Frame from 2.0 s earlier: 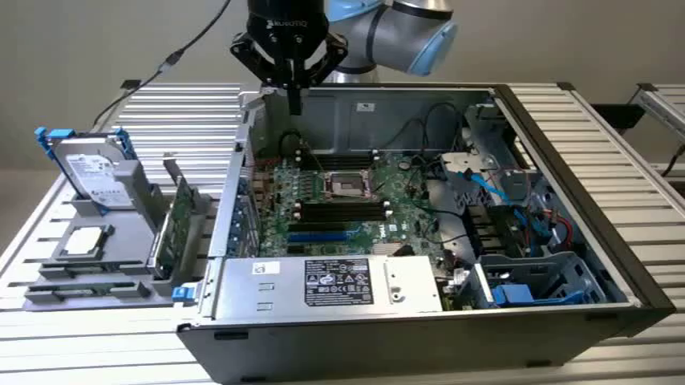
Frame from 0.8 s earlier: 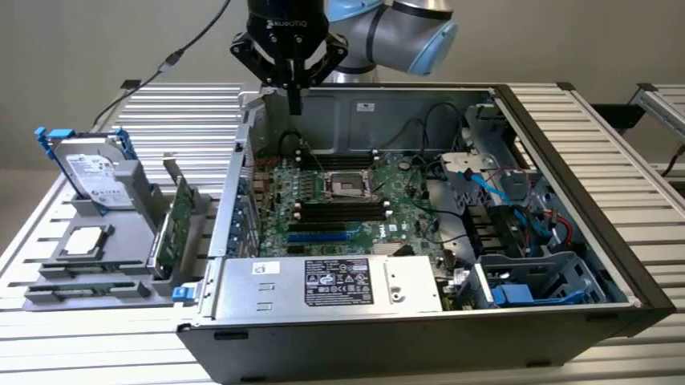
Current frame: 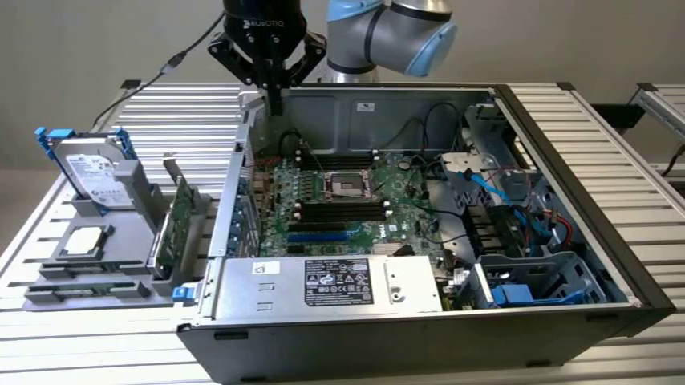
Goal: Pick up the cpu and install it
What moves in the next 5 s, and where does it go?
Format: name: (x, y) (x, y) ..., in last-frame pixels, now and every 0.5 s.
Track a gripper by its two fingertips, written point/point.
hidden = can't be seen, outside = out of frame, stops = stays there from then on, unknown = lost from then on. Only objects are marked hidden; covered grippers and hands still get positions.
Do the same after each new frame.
gripper: (278, 113)/(277, 113) (260, 113)/(260, 113) (242, 113)/(242, 113) (224, 114)/(224, 114) (207, 115)/(206, 115) (190, 116)/(189, 116) (173, 119)/(173, 119) (156, 121)/(155, 121) (138, 123)/(138, 123) (122, 125)/(121, 125) (105, 128)/(104, 128)

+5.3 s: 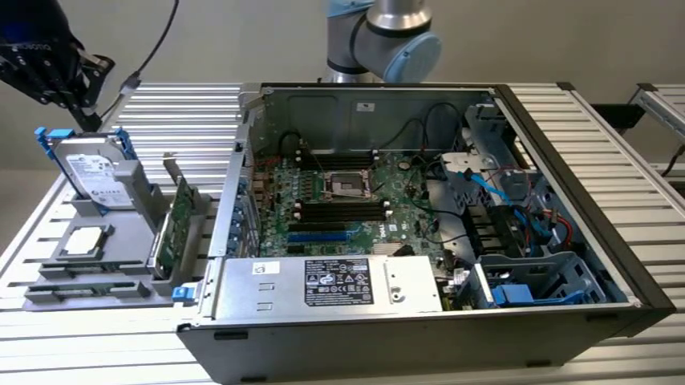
gripper: (95, 130)/(94, 130) (79, 134)/(78, 134) (63, 140)/(62, 140) (53, 151)/(52, 151) (51, 159)/(41, 159) (44, 166)/(33, 166) (45, 172)/(21, 170) (46, 178)/(16, 176) (54, 181)/(18, 180) (58, 186)/(22, 186) (64, 189)/(21, 192)

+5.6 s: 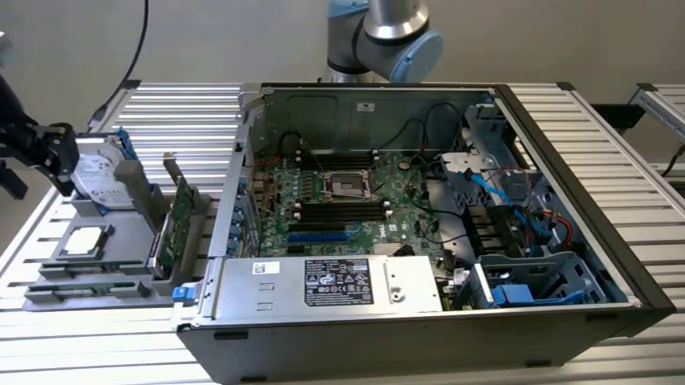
gripper: (70, 193)/(27, 197) (74, 196)/(32, 199) (75, 199)/(34, 202) (76, 200)/(36, 203) (79, 203)/(31, 206) (80, 208)/(33, 209) (83, 214)/(37, 214) (84, 222)/(38, 222) (89, 228)/(44, 227) (96, 231)/(51, 231) (99, 235)/(55, 235)

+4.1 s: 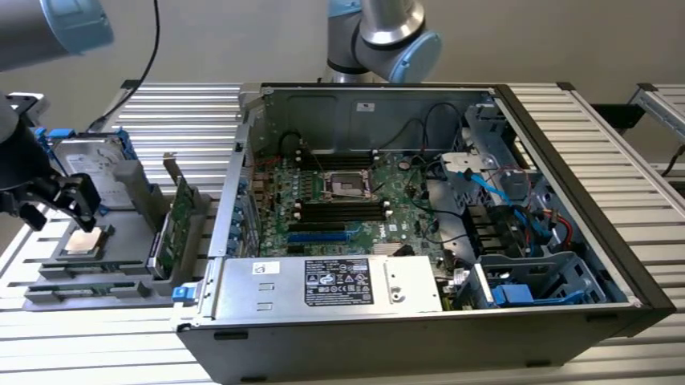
gripper: (91, 229)/(46, 228) (97, 232)/(52, 232) (99, 236)/(56, 235) (102, 239)/(59, 239) (105, 242)/(63, 242) stops

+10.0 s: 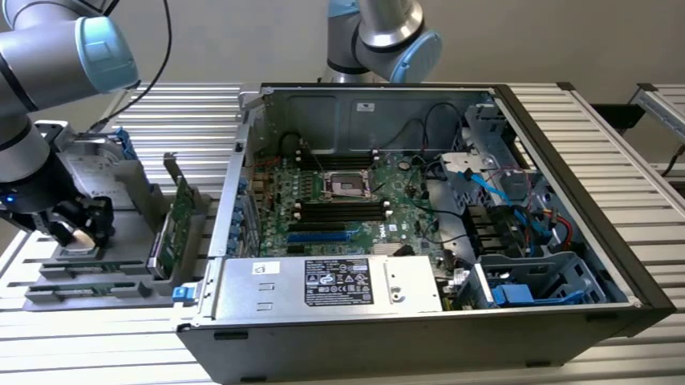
silver square CPU: (82, 241) (81, 238) (77, 235) (73, 231) (66, 223) (59, 214) (51, 204) (48, 193) (52, 182) (60, 169) (65, 160)
gripper: (103, 244)/(72, 243) (102, 242)/(71, 242) (100, 240)/(69, 240) (97, 236)/(65, 235) (91, 228)/(59, 228) (85, 219)/(51, 218) (77, 208)/(43, 207) (73, 197)/(37, 196) (81, 184)/(43, 184) (90, 171)/(52, 171) (101, 158)/(61, 157)

